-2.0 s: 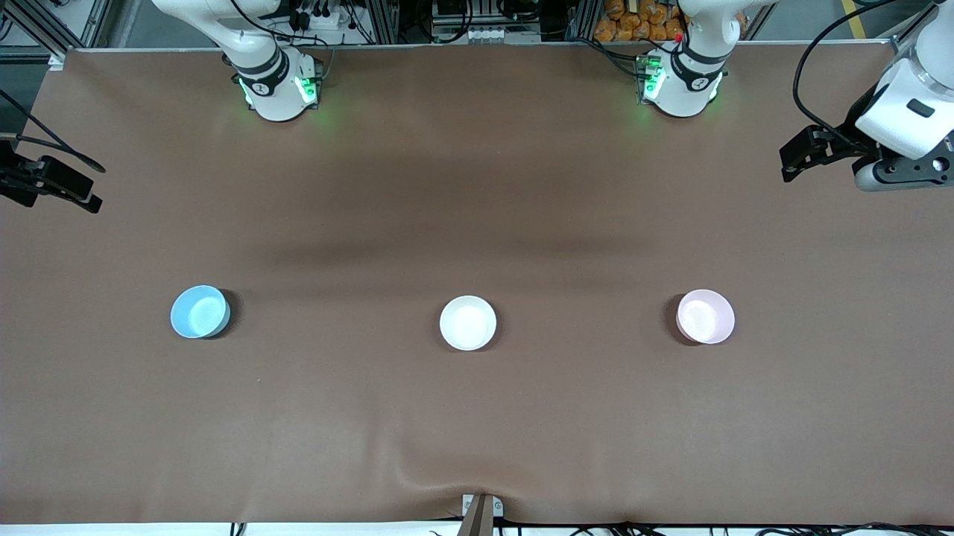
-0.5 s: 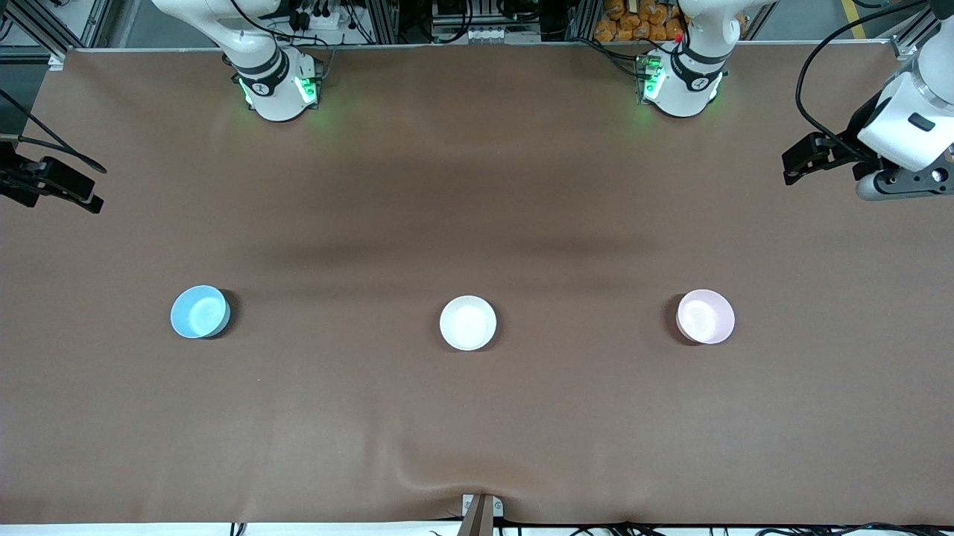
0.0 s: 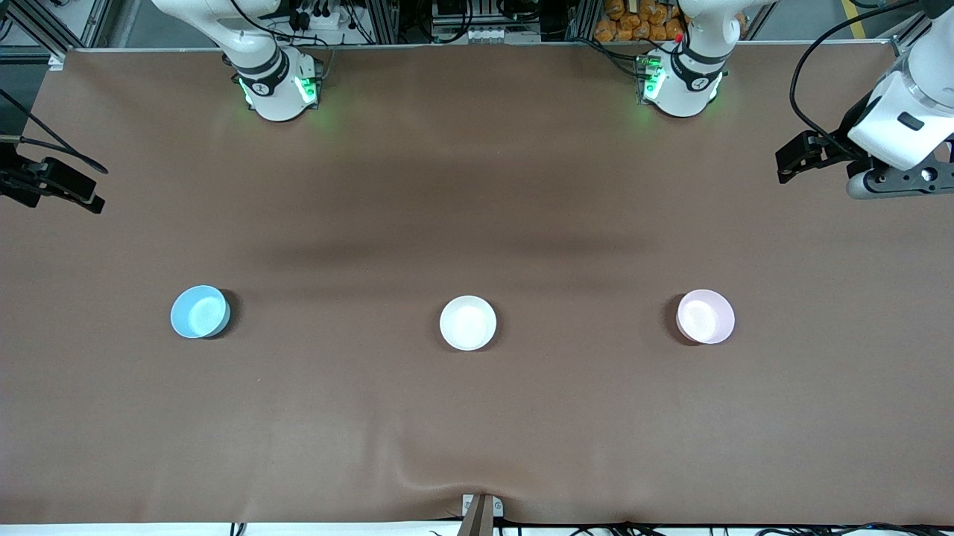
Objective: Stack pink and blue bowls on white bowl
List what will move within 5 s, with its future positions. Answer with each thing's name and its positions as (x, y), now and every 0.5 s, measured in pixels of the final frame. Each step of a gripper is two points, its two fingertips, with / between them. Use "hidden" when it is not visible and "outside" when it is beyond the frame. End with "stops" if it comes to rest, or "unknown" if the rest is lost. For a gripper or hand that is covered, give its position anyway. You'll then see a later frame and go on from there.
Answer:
robot's left gripper: (783, 178)/(846, 174) (777, 175)/(839, 170) (772, 174)/(834, 170) (772, 176)/(833, 171) (780, 178)/(841, 172) (781, 193)/(841, 187) (776, 241)/(828, 235) (768, 280)/(812, 272) (743, 304)/(782, 296) (730, 314)/(769, 308) (722, 318)/(758, 313)

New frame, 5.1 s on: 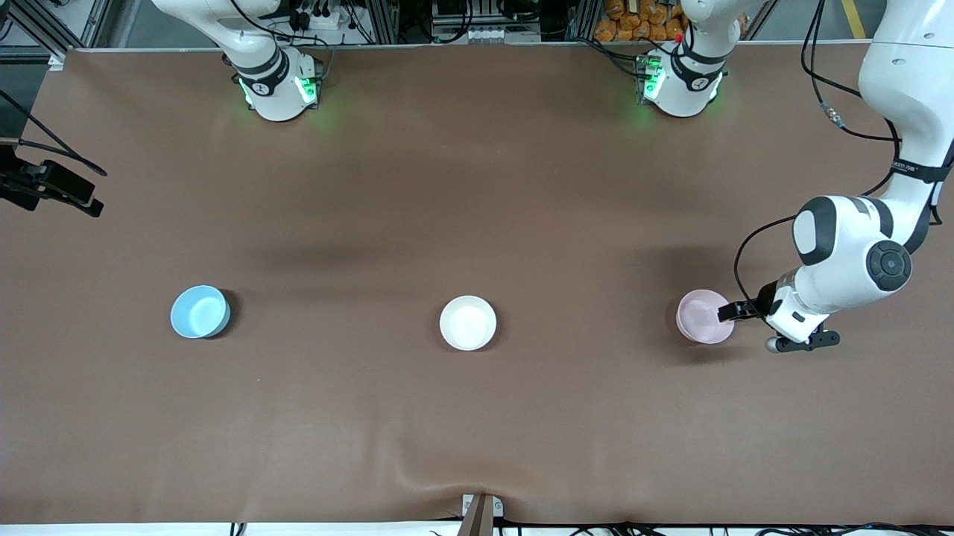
pink bowl: (705, 317) (705, 317) (706, 318) (706, 319) (700, 317) (670, 305) (601, 290) (526, 279) (476, 296) (465, 310) (468, 317)
robot's left gripper: (722, 318)/(756, 313) (721, 316)/(751, 311) (721, 314)/(734, 312) (726, 316)/(727, 316) (726, 319)/(727, 319) (696, 306)/(697, 305) (642, 288)/(643, 288) (551, 271)/(552, 270) (498, 286)/(499, 285) (488, 301)/(490, 301) (489, 310)/(490, 310)

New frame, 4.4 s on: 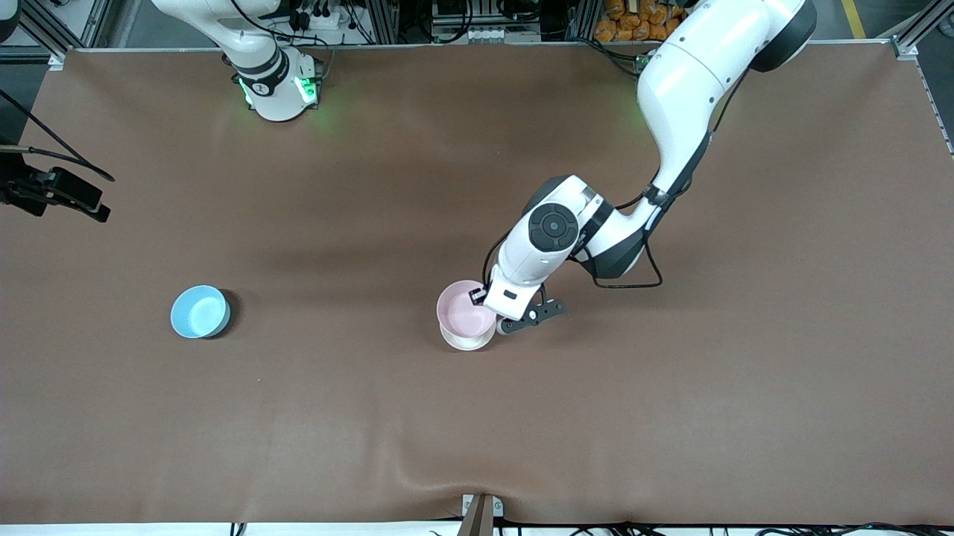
robot's left gripper: (489, 300)/(490, 300) (487, 309)/(488, 308) (485, 313)/(499, 308) (519, 318)/(560, 304) (606, 288)/(654, 271) (681, 270)/(737, 256) (710, 251)/(767, 236) (740, 243)/(801, 229) (758, 238)/(821, 226) (763, 231)/(828, 222) (823, 211)/(888, 204)
robot's right gripper: (46, 212)/(105, 217) (49, 213)/(108, 218) (57, 217)/(115, 221) (75, 225)/(133, 227) (109, 240)/(165, 239) (132, 281)/(179, 284) (144, 299)/(184, 299) (155, 303)/(194, 302) (164, 300)/(201, 299) (180, 298)/(193, 297) (184, 302)/(185, 302)

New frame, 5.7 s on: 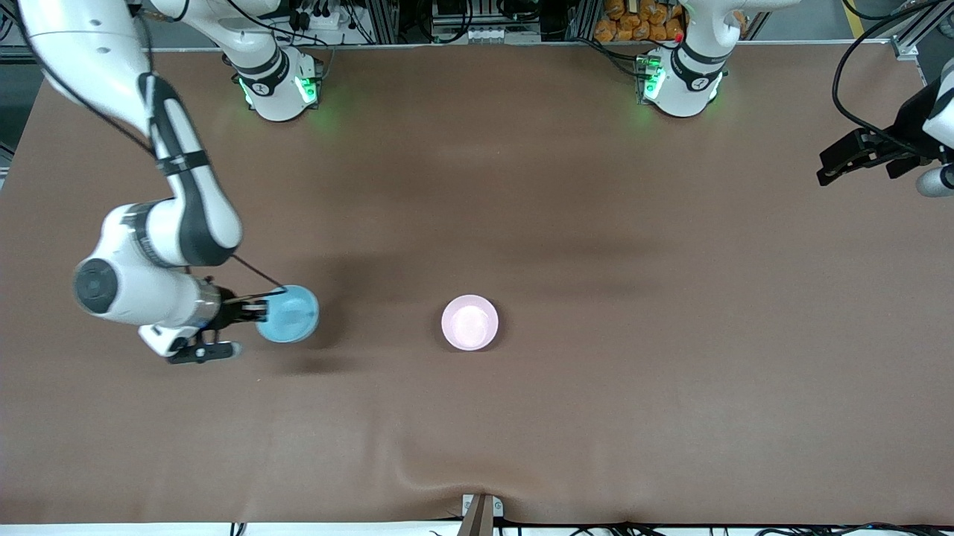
blue bowl: (288, 314) (346, 304) (397, 296) (432, 296) (457, 310) (464, 317) stops
robot's left gripper: (823, 180)/(886, 173) (814, 177)/(878, 171) (818, 177)/(881, 171) (824, 178)/(887, 170) (825, 177)/(888, 169) (833, 176)/(896, 168) (844, 171)/(907, 161) (845, 169)/(908, 160) (816, 159)/(879, 155) (809, 155)/(872, 149) (823, 156)/(885, 149)
robot's right gripper: (264, 317)/(265, 317) (343, 299)/(344, 299) (372, 290)/(374, 290) (419, 280)/(420, 280) (436, 298)/(437, 298) (445, 303)/(446, 304) (450, 302)/(451, 303) (437, 300)/(454, 312) (372, 301)/(408, 317) (209, 272)/(252, 278) (125, 212)/(179, 214)

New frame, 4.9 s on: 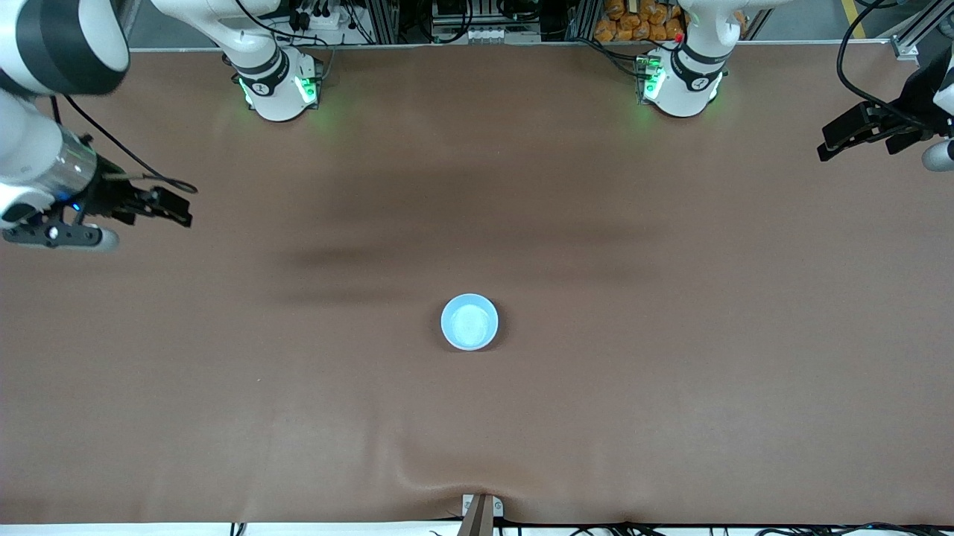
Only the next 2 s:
robot's right gripper: (135, 220)/(187, 222) (77, 195)/(140, 192) (70, 199)/(133, 197) (59, 199)/(122, 199) (57, 199)/(120, 199)

